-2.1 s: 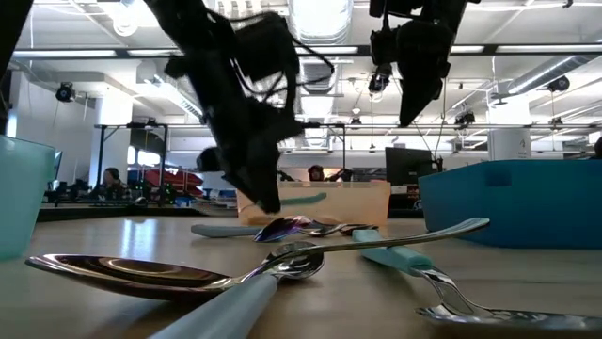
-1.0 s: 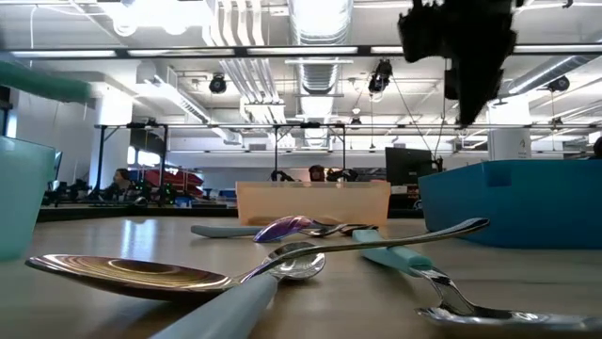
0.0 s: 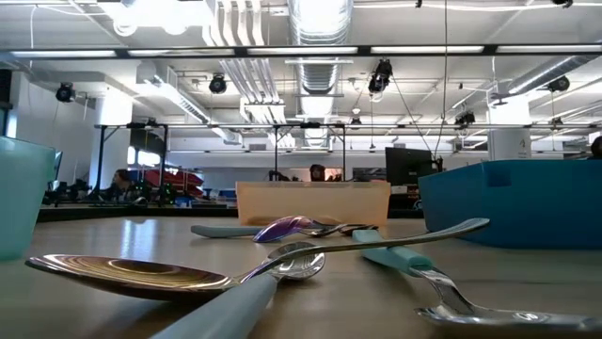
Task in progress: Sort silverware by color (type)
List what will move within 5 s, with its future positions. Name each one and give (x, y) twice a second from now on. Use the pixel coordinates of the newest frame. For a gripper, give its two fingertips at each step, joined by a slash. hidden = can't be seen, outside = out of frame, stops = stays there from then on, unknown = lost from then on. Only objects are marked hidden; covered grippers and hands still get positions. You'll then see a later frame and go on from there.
dark metal spoon: hidden hidden hidden hidden hidden hidden (568, 80) (522, 116) hidden hidden hidden
robot's right gripper: outside outside outside outside outside outside outside (541, 116)/(541, 116) (577, 105)/(572, 112) outside outside

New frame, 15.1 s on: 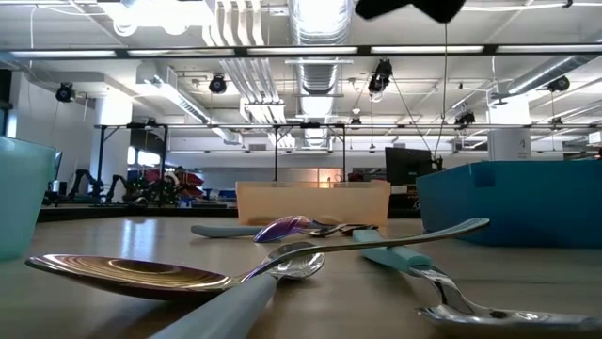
iridescent gold spoon: (240, 267) (240, 267) (240, 267) (240, 267) (250, 254) (275, 220) (301, 186) (363, 66) (463, 83) hidden hidden
teal-handled spoon: (450, 284) (450, 284) (450, 284) (450, 284) (453, 285) (460, 285) (467, 285) stops
robot's right gripper: outside (376, 36)/(370, 66) (362, 162)/(356, 174) (351, 151)/(347, 166) (365, 185)/(361, 196) (376, 241)/(372, 243) (375, 177)/(374, 178) (396, 45)/(396, 46) (499, 87)/(499, 88) (591, 161)/(591, 161) (580, 147)/(577, 148)

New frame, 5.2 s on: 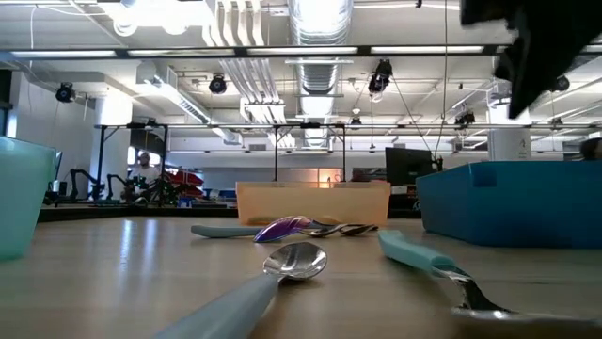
teal-handled spoon: (468, 285) (468, 285) (468, 285) (468, 285) (468, 285) (410, 282) (373, 217) (315, 24) hidden hidden hidden
robot's right gripper: (526, 86)/(519, 99) (517, 25)/(485, 40) (530, 127)/(489, 133) (475, 147)/(435, 145) (442, 161)/(405, 156) (453, 240)/(425, 237) (427, 194)/(418, 194) outside outside outside outside

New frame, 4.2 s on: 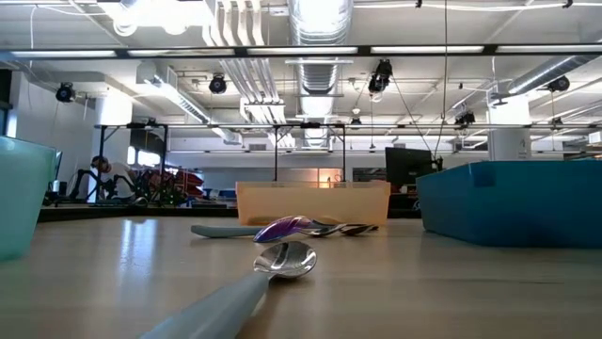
small spoon with gray-blue handle: (236, 297) (236, 297) (236, 297) (236, 297) (236, 297) (236, 297) (236, 297) (236, 297) (236, 297) (298, 281) (392, 260)
robot's right gripper: outside outside outside outside (310, 11)/(311, 40) (326, 55)/(342, 87) (292, 121)/(325, 156) (271, 112)/(313, 154) (240, 68)/(284, 120) (246, 182)/(290, 216) (339, 214)/(360, 221)

